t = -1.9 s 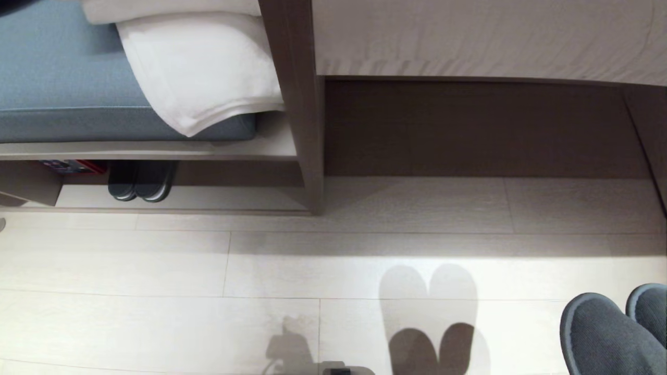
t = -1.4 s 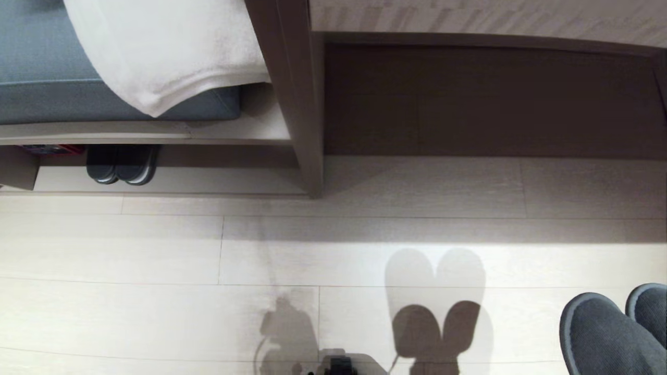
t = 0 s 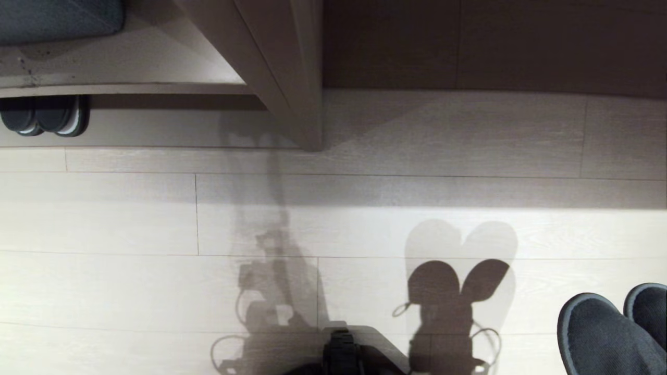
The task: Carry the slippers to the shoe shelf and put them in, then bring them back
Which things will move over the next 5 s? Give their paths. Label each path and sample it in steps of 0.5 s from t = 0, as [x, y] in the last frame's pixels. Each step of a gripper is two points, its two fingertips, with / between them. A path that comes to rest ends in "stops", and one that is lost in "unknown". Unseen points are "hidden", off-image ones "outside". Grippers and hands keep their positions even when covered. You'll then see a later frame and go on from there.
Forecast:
dark fabric slipper: [615, 350] [614, 350] [615, 349] [636, 331] [602, 270] [541, 199] [517, 161] [503, 151] [485, 149] [475, 152] [470, 156]
dark fabric slipper: [652, 321] [652, 321] [652, 321] [659, 281] [638, 216] [595, 158] [579, 134] [564, 134] [541, 139] [532, 141] [529, 141]
robot's right gripper: outside outside outside outside [628, 244]/[630, 244] [555, 155]/[557, 154] [537, 146]/[539, 145] [533, 134]/[535, 133] [512, 138]/[518, 137] [487, 171]/[520, 168] [495, 174]/[544, 170]

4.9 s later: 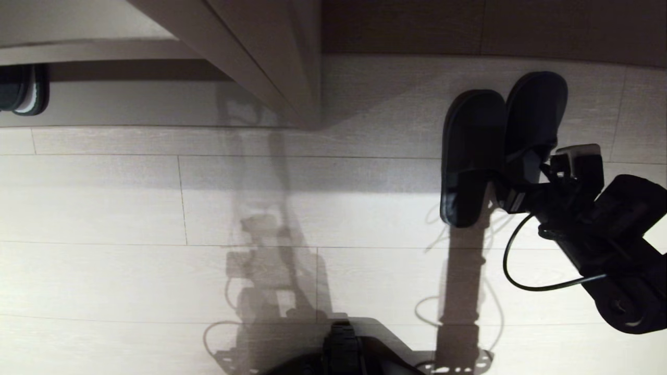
dark fabric slipper: [470, 156] [470, 156] [470, 156] [470, 156] [470, 156] [461, 166] [448, 182] [437, 197] [429, 212] [422, 227] [415, 242]
dark fabric slipper: [529, 141] [529, 141] [529, 141] [529, 141] [529, 141] [515, 152] [496, 168] [479, 185] [468, 201] [458, 216] [448, 231]
robot's right gripper: [494, 171]/[541, 167] [530, 191]/[571, 182] [664, 199]/[666, 199] outside outside outside stops

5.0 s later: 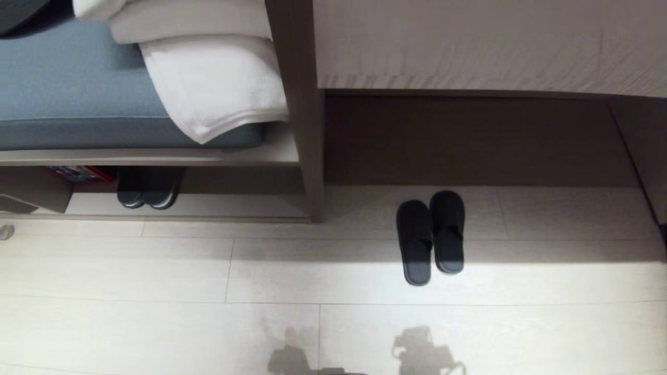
dark fabric slipper: [415, 242] [411, 256] [408, 271] [405, 286] [403, 302] [402, 319] [402, 334] [402, 345] [411, 347] [433, 347] [446, 347]
dark fabric slipper: [448, 231] [443, 246] [438, 262] [433, 277] [431, 294] [429, 309] [428, 326] [428, 337] [438, 339] [459, 339] [471, 339]

